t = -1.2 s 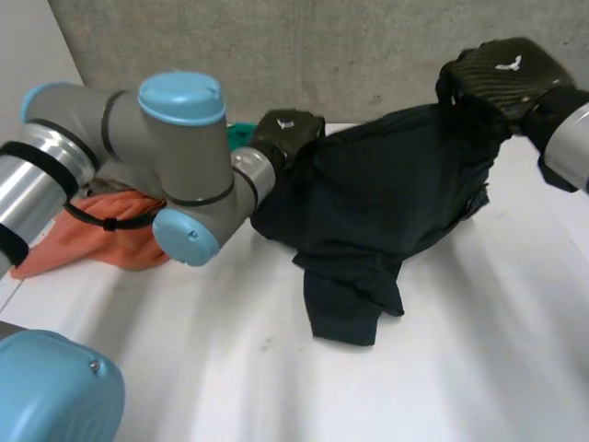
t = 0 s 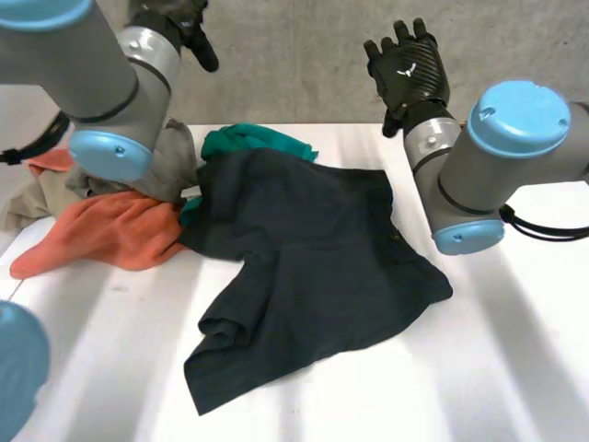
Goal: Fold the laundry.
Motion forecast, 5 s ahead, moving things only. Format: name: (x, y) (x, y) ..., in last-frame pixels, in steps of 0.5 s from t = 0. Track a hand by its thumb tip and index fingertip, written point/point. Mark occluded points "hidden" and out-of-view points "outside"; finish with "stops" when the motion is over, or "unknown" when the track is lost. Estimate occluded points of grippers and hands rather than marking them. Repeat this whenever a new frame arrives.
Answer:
black shorts: (310, 265) (306, 265) (310, 233) (316, 192) (322, 152) (342, 162) (340, 217) (346, 243) (353, 269) (362, 278) (367, 274)
left robot hand: (214, 68)/(198, 0) (233, 315)/(253, 244) (232, 283)/(253, 224) (225, 181)/(240, 137) (218, 78)/(226, 51) (257, 178)/(268, 156) (252, 251)/(275, 202) (233, 318)/(268, 266) (211, 380)/(256, 332) (226, 375)/(265, 323) (244, 352)/(270, 314)
right robot hand: (388, 134)/(369, 44) (425, 311)/(387, 254) (443, 284)/(409, 244) (457, 207)/(433, 178) (470, 129)/(456, 111) (440, 205)/(425, 187) (461, 255)/(433, 211) (474, 297)/(445, 256) (485, 333)/(456, 305) (481, 332)/(454, 305) (482, 315)/(460, 288)

